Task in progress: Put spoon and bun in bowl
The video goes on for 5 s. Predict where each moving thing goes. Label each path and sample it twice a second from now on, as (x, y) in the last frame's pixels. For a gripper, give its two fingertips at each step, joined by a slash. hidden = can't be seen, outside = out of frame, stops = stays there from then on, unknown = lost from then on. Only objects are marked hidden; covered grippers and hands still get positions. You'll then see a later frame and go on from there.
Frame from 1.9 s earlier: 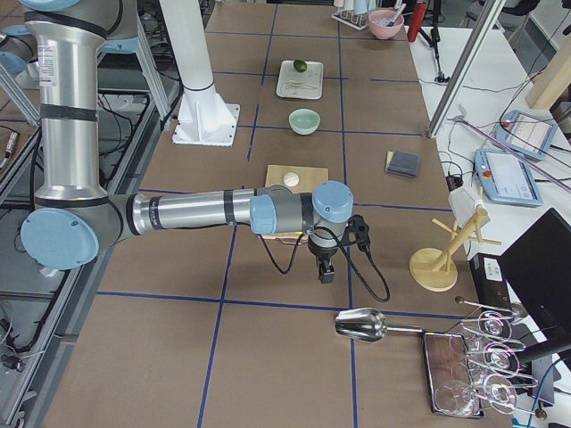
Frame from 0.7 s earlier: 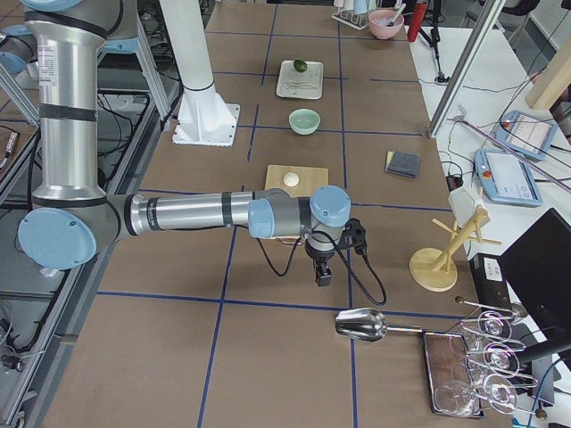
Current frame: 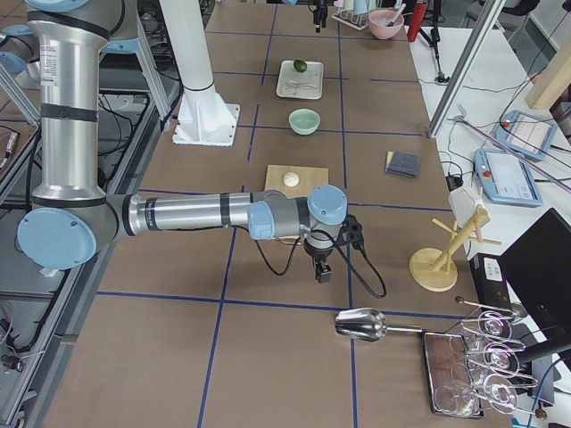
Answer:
white spoon: (301, 86) (301, 86) (301, 86) (301, 86) (301, 86) (302, 87) (304, 94) (306, 108) (308, 114) hidden hidden
robot's left gripper: (321, 29)/(315, 34) (312, 59)/(309, 65) (306, 77)/(304, 84) (306, 81)/(304, 89) (306, 84)/(305, 90) (306, 87)/(306, 88) (310, 95)/(311, 96) (310, 109)/(312, 111) (309, 113)/(311, 115) (311, 96)/(315, 103) (321, 70)/(322, 77)
robot's right gripper: (310, 248)/(319, 277) (309, 248)/(318, 276) (309, 247)/(317, 275) (313, 240)/(320, 268) (313, 238)/(321, 265) (312, 236)/(320, 263) (312, 233)/(321, 260) (312, 233)/(321, 260) (312, 229)/(319, 256) (309, 199)/(312, 224) (310, 168)/(309, 189)

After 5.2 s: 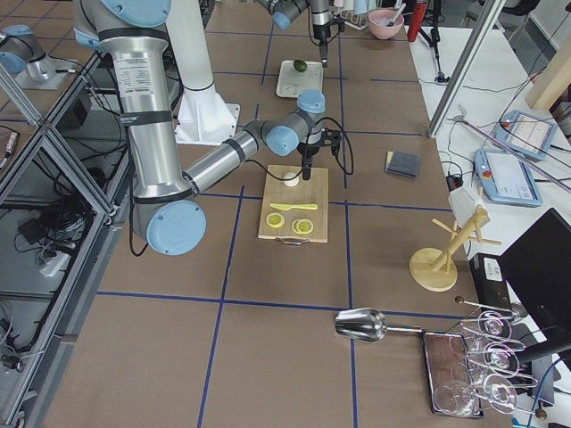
round white bun: (291, 179) (291, 179) (291, 179) (291, 177) (293, 169) (297, 149) (304, 121) stops
robot's left gripper: (323, 62)/(323, 69) (329, 46)/(327, 54) (330, 44)/(327, 52) (330, 44)/(327, 52) (329, 44)/(327, 52) (333, 32)/(330, 40) (335, 22)/(332, 30) (335, 22)/(332, 30) (335, 18)/(330, 27) outside/(334, 5) outside
robot's right gripper: (306, 160)/(305, 180) (295, 162)/(295, 180) (294, 169)/(293, 185) (290, 172)/(289, 187) (289, 174)/(288, 182) (295, 146)/(293, 154) (305, 112)/(301, 121) (304, 108)/(298, 120) (307, 113)/(300, 129) (315, 149)/(311, 168) (319, 200)/(319, 225)

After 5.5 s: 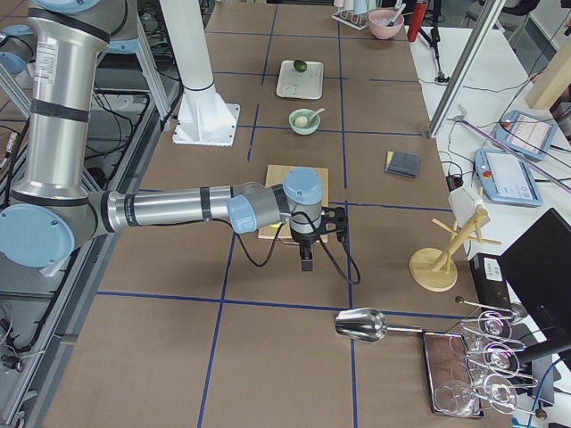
robot's right gripper: (306, 239)/(307, 267) (301, 243)/(302, 272) (298, 240)/(301, 270) (297, 245)/(302, 274) (301, 242)/(305, 272) (302, 245)/(306, 275) (303, 249)/(306, 279) (304, 252)/(307, 282) stops

